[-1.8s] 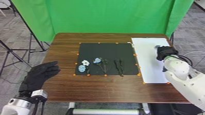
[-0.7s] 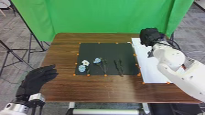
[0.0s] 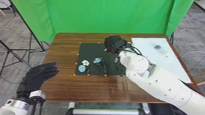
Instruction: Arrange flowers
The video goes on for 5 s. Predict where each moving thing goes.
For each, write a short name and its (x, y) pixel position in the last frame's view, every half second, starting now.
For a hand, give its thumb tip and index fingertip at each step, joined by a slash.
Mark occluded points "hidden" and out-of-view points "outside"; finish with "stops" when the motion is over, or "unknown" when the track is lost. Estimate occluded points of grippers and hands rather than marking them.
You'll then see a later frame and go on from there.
pink flower: (108, 50) hidden hidden hidden hidden hidden (105, 60) stops
left hand: (59, 71)/(57, 68) (60, 68)/(59, 64) (60, 68)/(59, 64) (60, 68)/(58, 64) (60, 70)/(58, 66) (59, 73)/(57, 69) (59, 75)/(57, 71) (60, 74)/(58, 71) (61, 74)/(59, 71) stops
right hand: (108, 51)/(106, 50) (106, 61)/(104, 59) (106, 61)/(104, 59) (106, 61)/(104, 59) (106, 59)/(104, 56) (107, 54)/(108, 49) (118, 52)/(118, 46) (141, 54)/(141, 50) (164, 56)/(163, 53) (164, 60)/(162, 56) (167, 60)/(165, 58)

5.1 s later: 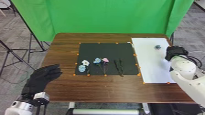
large white flower: (166, 54) (167, 54) (150, 54) (134, 53) (117, 53) (118, 56) (117, 58) stops
right hand: (168, 60)/(166, 58) (167, 58)/(163, 55) (151, 57)/(148, 55) (135, 57)/(132, 54) (119, 56)/(116, 53) (119, 59)/(116, 56) (118, 60)/(115, 58) (116, 58)/(113, 55) (134, 43)/(134, 38) (159, 42)/(155, 41) (158, 50)/(156, 48)

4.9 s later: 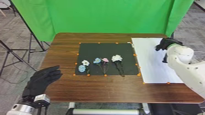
dark blue flower: (158, 47) hidden hidden hidden hidden hidden hidden hidden hidden (126, 61) (126, 65)
right hand: (158, 50)/(156, 47) (159, 51)/(157, 49) (160, 53)/(158, 50) (160, 55)/(159, 51) (164, 57)/(162, 54) (159, 56)/(157, 53) (154, 51)/(152, 49) (146, 47)/(144, 45) (135, 54)/(133, 52) (126, 63)/(124, 60) (126, 66)/(123, 64)

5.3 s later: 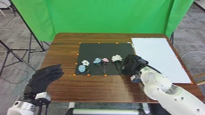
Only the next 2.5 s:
right hand: (125, 68)/(123, 65) (125, 68)/(123, 65) (126, 65)/(125, 61) (132, 59)/(131, 54) (140, 59)/(137, 52) (146, 62)/(142, 54)

